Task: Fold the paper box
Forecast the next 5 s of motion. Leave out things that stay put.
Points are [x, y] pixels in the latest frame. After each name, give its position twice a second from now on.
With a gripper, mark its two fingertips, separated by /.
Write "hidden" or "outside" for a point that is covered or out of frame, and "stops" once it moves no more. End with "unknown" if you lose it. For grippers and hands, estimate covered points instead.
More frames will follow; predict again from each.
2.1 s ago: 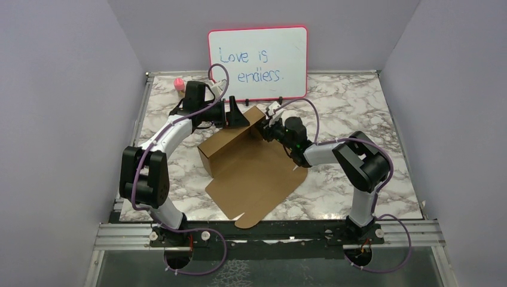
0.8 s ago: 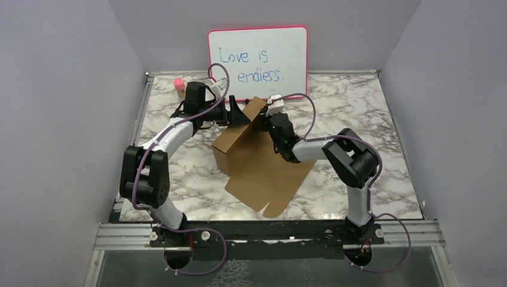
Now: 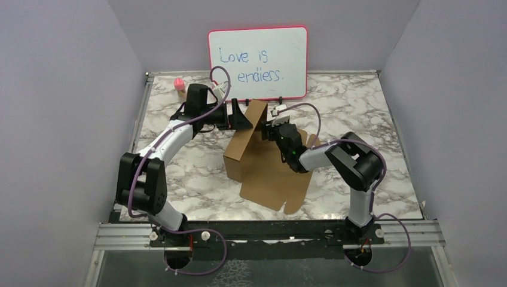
brown cardboard box: [269, 159] [269, 159] [269, 159] [269, 159] [269, 159] [265, 156] [258, 151] [265, 144] [258, 147] [246, 153] [246, 153]
robot's left gripper: [240, 126]/[252, 125] [226, 118]/[242, 120] [233, 113]/[255, 120] [238, 117]/[260, 125] [240, 118]/[260, 127] [239, 119]/[254, 124] [220, 120]/[232, 119] [220, 137]/[228, 132] [227, 155]/[236, 147] [214, 156]/[228, 146] [204, 149]/[221, 140]
robot's right gripper: [261, 123]/[275, 118] [266, 123]/[287, 117] [280, 132]/[302, 128] [288, 131]/[310, 128] [289, 131]/[311, 128] [289, 131]/[311, 128] [288, 125]/[310, 120] [287, 107]/[310, 98] [282, 110]/[305, 99] [276, 107]/[298, 95] [264, 111]/[284, 98]

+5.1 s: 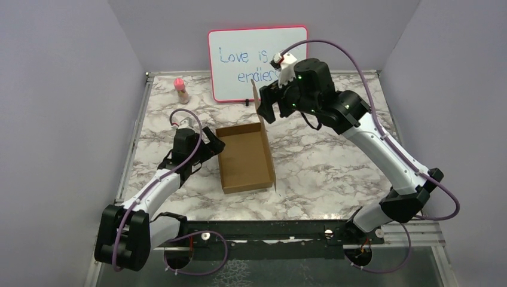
brown cardboard box: [246, 153] [246, 153] [248, 149] [249, 143] [251, 138] [252, 133] stops
robot's left gripper: [206, 152]/[223, 143] [211, 153]/[228, 146] [187, 119]/[211, 118] [178, 125]/[204, 127] [178, 125]/[204, 128] [185, 106]/[210, 114] [183, 101]/[204, 113] [195, 97]/[209, 113] [204, 104]/[211, 114] [209, 108]/[212, 113] [213, 112]/[213, 112]
robot's right gripper: [258, 111]/[277, 98] [254, 118]/[265, 109] [261, 112]/[261, 112] [248, 109]/[248, 109] [249, 98]/[250, 98] [255, 103]/[257, 88] [292, 100]/[299, 84] [295, 109]/[300, 94] [293, 104]/[294, 97] [292, 105]/[292, 100] [292, 103]/[292, 103]

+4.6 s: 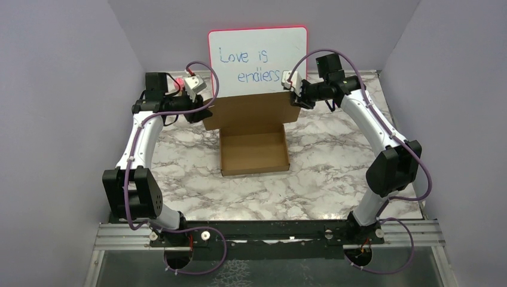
robot's left gripper: [210, 109]/[213, 113] [213, 112]/[213, 112] [214, 111]/[214, 111] [210, 107]/[210, 107] [212, 107]/[212, 107] [215, 108]/[215, 108] [218, 107]/[221, 107] [206, 105]/[223, 104] [184, 113]/[203, 113] [192, 116]/[209, 121] [197, 111]/[209, 116]
robot's right gripper: [292, 104]/[292, 101] [292, 103]/[292, 103] [291, 103]/[291, 103] [284, 102]/[284, 101] [284, 102]/[284, 101] [283, 104]/[284, 104] [287, 106]/[287, 106] [285, 109]/[292, 108] [289, 111]/[304, 107] [295, 112]/[307, 105] [290, 112]/[296, 106]

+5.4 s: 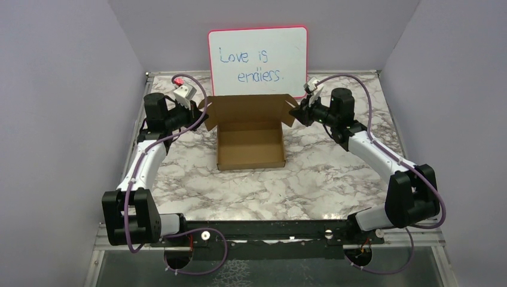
brown cardboard box: [250, 130] [252, 129] [255, 129] [258, 131] [259, 137] [259, 144] [257, 147] stops
robot's left gripper: [207, 114]/[208, 114] [214, 114]/[214, 114] [222, 116]/[222, 116] [226, 119]/[227, 119] [227, 130]/[228, 129] [223, 148]/[230, 148] [202, 154]/[217, 152] [200, 129]/[220, 126] [211, 127]/[231, 126] [216, 148]/[232, 146] [216, 158]/[231, 156]
robot's right gripper: [290, 112]/[291, 110] [289, 110]/[289, 110] [290, 109]/[290, 109] [291, 111]/[291, 111] [292, 122]/[292, 122] [288, 142]/[295, 141] [295, 153]/[311, 150] [285, 116]/[305, 111] [281, 126]/[300, 121] [283, 143]/[299, 138] [285, 154]/[299, 150]

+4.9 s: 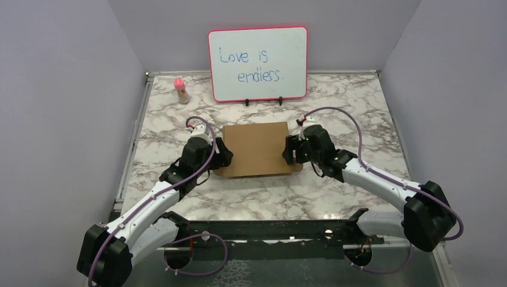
robot's left gripper: [216, 155]/[231, 153] [214, 165]/[229, 162] [217, 165]/[229, 162] [216, 158]/[229, 155] [221, 147]/[234, 143] [222, 125]/[235, 120] [215, 139]/[229, 134] [225, 148]/[230, 145] [228, 146]/[230, 146] [230, 146]/[231, 145] [230, 138]/[231, 137]
robot's right gripper: [284, 153]/[299, 149] [285, 156]/[299, 152] [284, 157]/[294, 155] [283, 155]/[297, 151] [273, 151]/[289, 142] [256, 167]/[268, 148] [253, 178]/[261, 155] [251, 184]/[257, 160] [253, 182]/[258, 159] [256, 176]/[259, 160] [257, 166]/[258, 162]

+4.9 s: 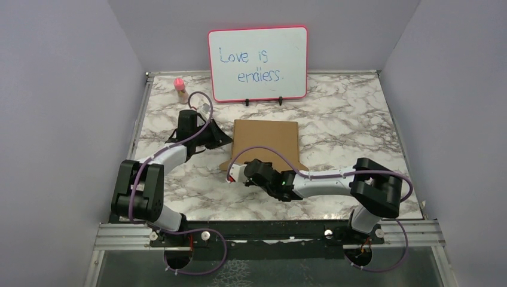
brown cardboard box: [265, 148] [266, 149] [259, 153] [248, 157] [251, 152] [254, 151] [254, 151] stops
robot's left gripper: [230, 140]/[232, 139] [215, 122]/[221, 119] [203, 123]/[213, 120] [180, 111]/[199, 109] [178, 114]/[200, 114] [179, 115]/[202, 117] [191, 116]/[212, 122] [196, 119]/[215, 126] [203, 122]/[218, 128] [212, 127]/[219, 129] [214, 131]/[218, 132]
robot's right gripper: [257, 167]/[258, 162] [258, 162]/[258, 162] [250, 161]/[250, 160] [245, 155]/[245, 155] [248, 143]/[249, 142] [246, 138]/[246, 136] [247, 139]/[252, 123] [275, 133]/[290, 120] [291, 143]/[304, 137] [296, 143]/[298, 142] [293, 134]/[294, 133]

